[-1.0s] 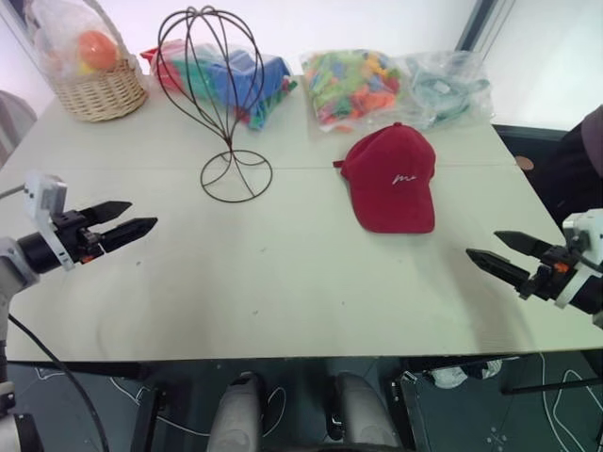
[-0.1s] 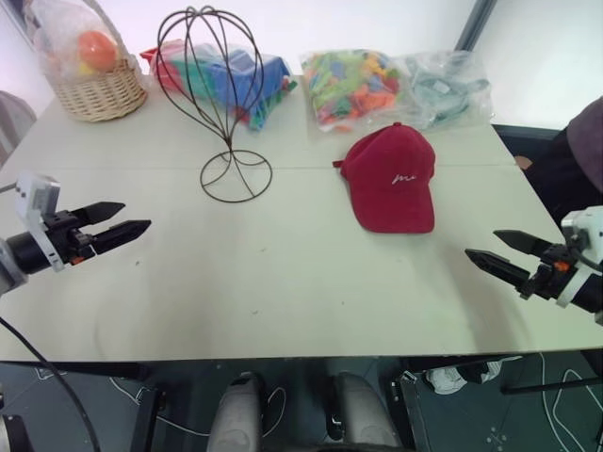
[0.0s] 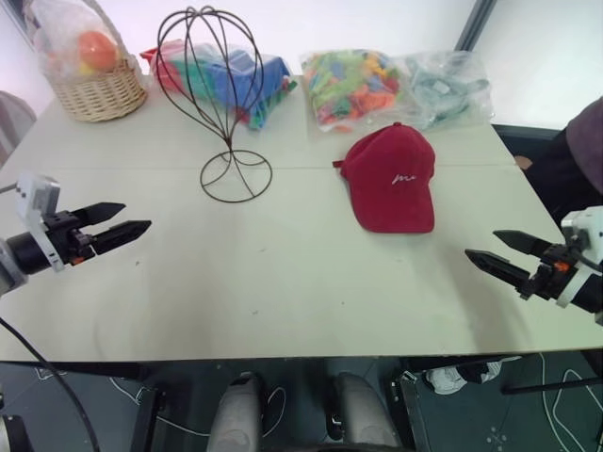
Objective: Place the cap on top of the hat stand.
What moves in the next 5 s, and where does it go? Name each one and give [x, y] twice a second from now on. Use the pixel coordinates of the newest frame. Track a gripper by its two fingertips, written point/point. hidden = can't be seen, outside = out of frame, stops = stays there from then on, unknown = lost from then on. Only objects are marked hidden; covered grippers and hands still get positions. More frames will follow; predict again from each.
red baseball cap: [389, 178] [387, 177] [382, 176] [381, 176] [366, 178] [354, 175] [353, 175] [354, 175] [355, 175] [357, 175] [362, 174]
left gripper: [152, 222]/[126, 205] [158, 224]/[139, 204] [175, 225]/[168, 202] [186, 250]/[184, 223] [193, 246]/[187, 219] [191, 244]/[183, 219] stops
right gripper: [464, 250]/[493, 232] [459, 249]/[484, 223] [442, 270]/[453, 232] [417, 246]/[422, 215] [392, 229]/[392, 205] [380, 222]/[380, 200] [379, 221]/[381, 197] [379, 221]/[381, 196] [379, 222]/[380, 195] [376, 222]/[380, 194] [372, 223]/[385, 191]

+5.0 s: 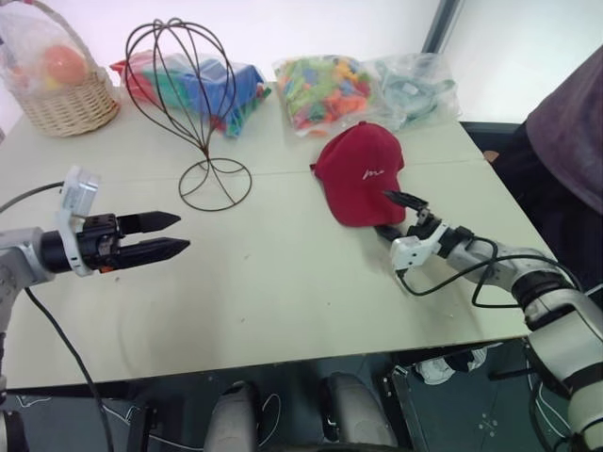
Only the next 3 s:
red baseball cap: [361, 174] [374, 170] [390, 158] [380, 172] [385, 172] stops
left gripper: [190, 243]/[181, 218] [185, 239]/[174, 217] [185, 234]/[172, 214] [184, 236]/[170, 216] [184, 234]/[170, 214] [183, 226]/[166, 208] [180, 208]/[157, 195]
right gripper: [371, 223]/[383, 192] [389, 218]/[416, 180] [421, 200]/[458, 164] [402, 224]/[431, 196] [439, 172]/[471, 161] [453, 158]/[489, 152] [456, 170]/[496, 165]

